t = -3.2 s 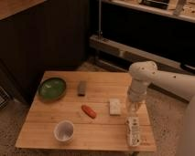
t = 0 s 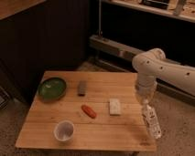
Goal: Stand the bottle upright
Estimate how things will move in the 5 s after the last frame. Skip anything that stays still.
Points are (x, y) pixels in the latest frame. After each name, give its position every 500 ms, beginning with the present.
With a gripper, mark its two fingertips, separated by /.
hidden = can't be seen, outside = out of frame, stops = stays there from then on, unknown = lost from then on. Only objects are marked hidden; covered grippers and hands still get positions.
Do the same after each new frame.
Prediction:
clear plastic bottle with label: (151, 120) (141, 120) (131, 118) (127, 114) (125, 111) (126, 112) (127, 113) (128, 114) (130, 114) (127, 110) (124, 100)
white rectangular sponge: (115, 107) (115, 107) (115, 107) (115, 107) (115, 107) (115, 107) (115, 107) (115, 107) (115, 107) (115, 107) (113, 103)
robot's right gripper: (141, 102)/(142, 101) (133, 101)/(134, 101) (124, 101)/(125, 100) (121, 98)/(122, 97) (119, 95)/(120, 95) (120, 98)/(121, 97) (121, 101)/(121, 98) (120, 101)/(121, 98) (121, 102)/(122, 99) (121, 98)/(122, 95) (118, 92)/(118, 89)

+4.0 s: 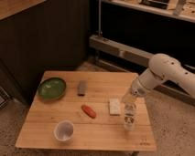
clear plastic bottle with label: (130, 114) (127, 110) (124, 100) (123, 93) (124, 89) (126, 85) (126, 83) (126, 84) stops
white rectangular sponge: (115, 107) (115, 107) (113, 103) (112, 102) stops
robot's right gripper: (121, 102)/(122, 99) (121, 98)/(122, 95) (118, 92)/(118, 89) (114, 81)/(115, 78) (117, 77)/(117, 74) (120, 75)/(121, 73) (120, 77)/(121, 74) (121, 76)/(121, 73) (121, 78)/(121, 75) stops

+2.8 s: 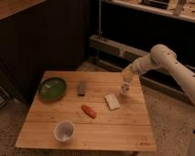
clear plastic bottle with label: (126, 83) (126, 84) (127, 84) (127, 84) (127, 85) (127, 85) (127, 85) (127, 86) stops
robot's right gripper: (120, 75)/(121, 72) (120, 77)/(121, 74) (120, 77)/(121, 75) (121, 77)/(122, 74) (121, 78)/(122, 75) stops

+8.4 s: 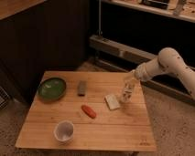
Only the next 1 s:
robot's right gripper: (122, 82)/(123, 79) (122, 85)/(122, 80) (121, 87)/(122, 78)

